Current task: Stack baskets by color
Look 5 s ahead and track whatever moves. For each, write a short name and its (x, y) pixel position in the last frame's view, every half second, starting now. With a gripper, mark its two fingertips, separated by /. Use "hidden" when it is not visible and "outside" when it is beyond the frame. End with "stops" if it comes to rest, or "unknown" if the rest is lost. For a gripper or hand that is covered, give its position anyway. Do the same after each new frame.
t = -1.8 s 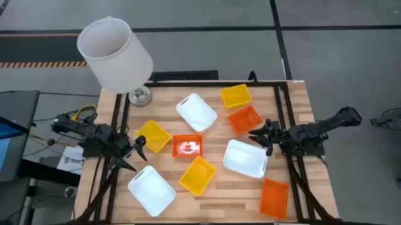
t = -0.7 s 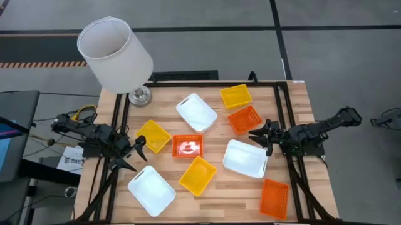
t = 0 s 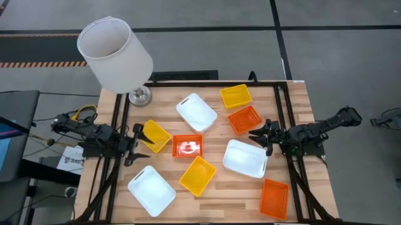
white basket: (245, 159) (245, 159) (245, 159) (245, 159) (245, 159) (245, 159) (245, 159) (246, 157) (247, 156) (236, 149) (225, 137)
robot's left gripper: (155, 144)/(151, 156) (155, 144)/(151, 154) (156, 138)/(154, 142) (154, 126)/(154, 127) (149, 117)/(144, 116) (139, 101)/(135, 105) (157, 123)/(159, 128) stops
robot's right gripper: (248, 137)/(248, 132) (248, 137)/(248, 132) (248, 137)/(248, 132) (249, 134)/(249, 132) (261, 118)/(258, 115) (255, 122)/(257, 115) (253, 148)/(255, 140) (249, 149)/(251, 141) (250, 147)/(251, 144) (249, 142)/(249, 142) (214, 109)/(214, 109)

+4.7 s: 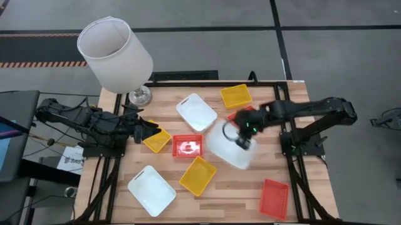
white basket: (231, 145) (220, 132) (209, 120) (198, 107) stops
robot's left gripper: (158, 126)/(161, 130) (158, 125)/(161, 129) (158, 125)/(161, 129) (158, 125)/(161, 129) (158, 125)/(161, 129) (158, 125)/(161, 129) (155, 137)/(158, 141) (149, 167)/(152, 174) (153, 165)/(155, 170) (153, 153)/(154, 157) (155, 149)/(155, 153)
robot's right gripper: (236, 133)/(236, 133) (204, 100)/(204, 100) (205, 101)/(205, 101) (207, 101)/(207, 101) (207, 101)/(207, 101) (206, 102)/(208, 100) (208, 101)/(212, 96) (210, 124)/(213, 117) (195, 145)/(195, 137) (199, 148)/(199, 141) (206, 157)/(204, 150)

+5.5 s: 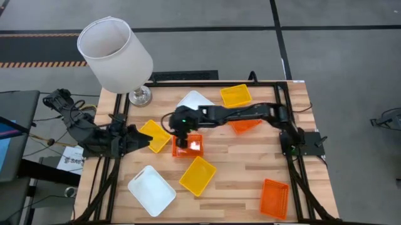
yellow basket: (154, 136) (154, 136) (155, 134) (160, 127) (190, 128) (216, 148) (209, 162) (206, 168) (203, 174) (202, 179) (200, 175)
orange basket: (187, 146) (187, 146) (189, 146) (195, 147) (197, 148) (197, 148) (197, 148) (197, 148) (197, 148) (197, 148) (196, 144)
robot's left gripper: (152, 138)/(150, 143) (149, 132)/(146, 137) (149, 132)/(147, 137) (149, 132)/(147, 137) (148, 129)/(145, 134) (148, 127)/(146, 133) (148, 125)/(147, 130) (147, 121)/(147, 126) (147, 119)/(147, 124) (146, 117)/(147, 122) (146, 117)/(147, 121)
robot's right gripper: (170, 134)/(170, 128) (162, 130)/(164, 123) (165, 135)/(168, 127) (166, 129)/(166, 129) (193, 113)/(193, 113) (212, 136)/(212, 136) (197, 158)/(197, 158) (196, 173)/(196, 173) (195, 168)/(194, 167) (197, 173)/(196, 172) (198, 171)/(193, 165)

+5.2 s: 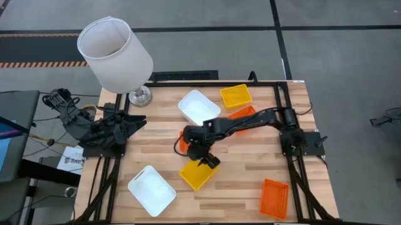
orange basket: (195, 142) (195, 142) (195, 141) (198, 135) (201, 129) (208, 122) (232, 116) (250, 113) (244, 125) (240, 135) (240, 138)
orange basket: (245, 120) (245, 120) (245, 120) (245, 120) (245, 120) (245, 120) (245, 120) (245, 120) (243, 127) (240, 136) (239, 139)
robot's right gripper: (198, 166)/(191, 159) (193, 144)/(190, 136) (183, 136)/(181, 128) (186, 136)/(185, 128) (189, 135)/(189, 134) (205, 107)/(205, 107) (237, 95)/(236, 95) (241, 109)/(241, 109) (233, 120)/(233, 120) (229, 130)/(228, 130) (229, 134)/(228, 132)

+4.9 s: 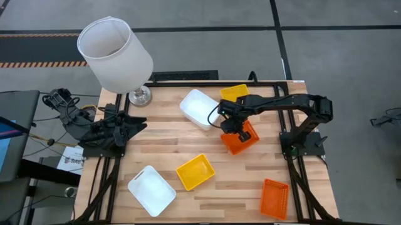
yellow basket: (236, 96) (236, 96) (236, 96) (236, 97) (236, 96) (237, 96) (230, 105) (218, 120) (205, 136) (196, 155) (193, 164)
robot's left gripper: (147, 119)/(147, 124) (147, 119)/(147, 124) (146, 119)/(147, 124) (146, 118)/(147, 123) (146, 118)/(147, 123) (146, 118)/(147, 123) (146, 118)/(147, 124) (141, 113)/(141, 119) stops
robot's right gripper: (229, 133)/(228, 132) (231, 136)/(227, 131) (230, 114)/(228, 107) (231, 104)/(230, 97) (228, 109)/(228, 102) (229, 107)/(230, 104) (228, 89)/(228, 88) (214, 104)/(214, 104) (201, 148)/(201, 148) (188, 170)/(188, 169) (189, 180)/(189, 179)

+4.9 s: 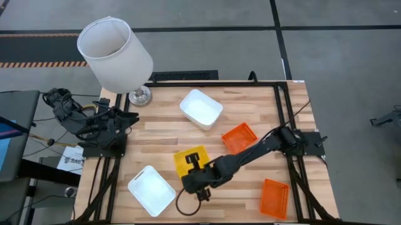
yellow basket: (192, 162) (195, 169) (197, 171) stops
orange basket: (274, 199) (274, 199) (274, 199) (274, 199) (274, 199) (274, 199) (274, 199) (274, 199) (274, 198) (265, 198) (262, 198)
robot's right gripper: (187, 178)/(187, 177) (193, 185)/(193, 185) (196, 188)/(195, 186) (196, 186)/(194, 182) (220, 177)/(217, 167) (263, 183)/(269, 175) (280, 199)/(288, 195) (283, 204)/(292, 200) (284, 206)/(291, 201) (270, 193)/(277, 188) (269, 194)/(276, 190)

